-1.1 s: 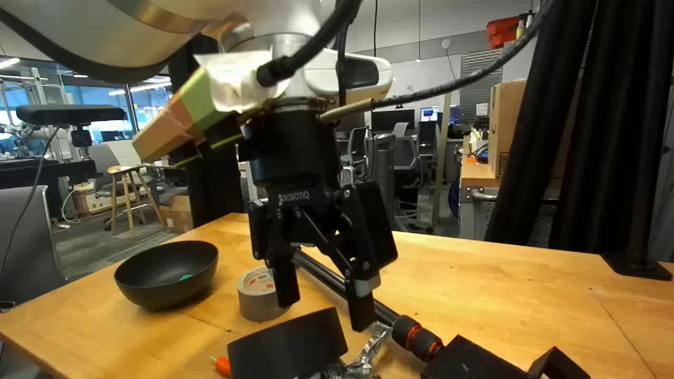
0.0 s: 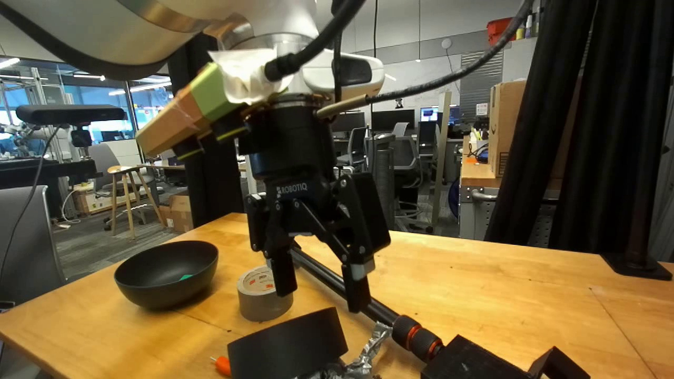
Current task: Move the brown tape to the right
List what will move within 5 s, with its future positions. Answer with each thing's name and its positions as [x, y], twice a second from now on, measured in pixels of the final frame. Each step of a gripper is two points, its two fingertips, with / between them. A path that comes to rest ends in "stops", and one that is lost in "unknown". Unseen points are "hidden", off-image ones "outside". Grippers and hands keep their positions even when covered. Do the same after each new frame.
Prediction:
brown tape roll: [265, 293] [265, 293] [265, 293] [265, 293] [265, 293] [265, 293] [265, 293] [265, 295] [264, 298] [262, 301] [285, 285]
gripper: [359, 307]/[290, 294] [329, 232]/[273, 243] [322, 203]/[276, 216] [323, 227]/[279, 237] [324, 254]/[276, 263] [313, 270]/[265, 279] [309, 269]/[260, 278] [307, 277]/[259, 286] [306, 286]/[260, 294] [293, 297]/[275, 300] [290, 297]/[282, 298]

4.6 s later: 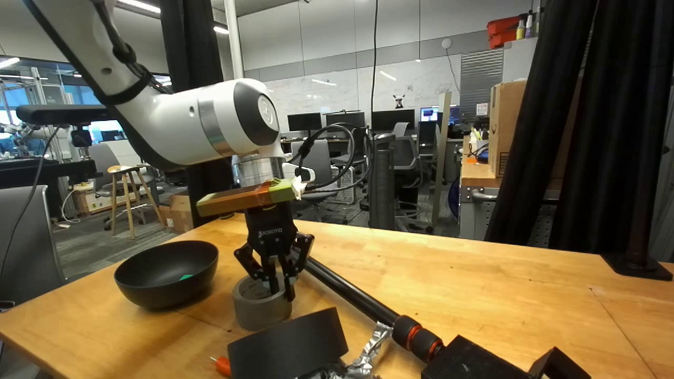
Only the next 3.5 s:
brown tape roll: [262, 301] [291, 281] [320, 262] [349, 243] [386, 239] [418, 260] [422, 278] [422, 277]
gripper: [291, 298]/[278, 300] [292, 296]/[285, 297] [331, 271]/[323, 272] [379, 233]/[370, 234] [415, 231]/[407, 233] [449, 253]/[440, 254] [450, 272]/[442, 273] [449, 272]/[442, 273]

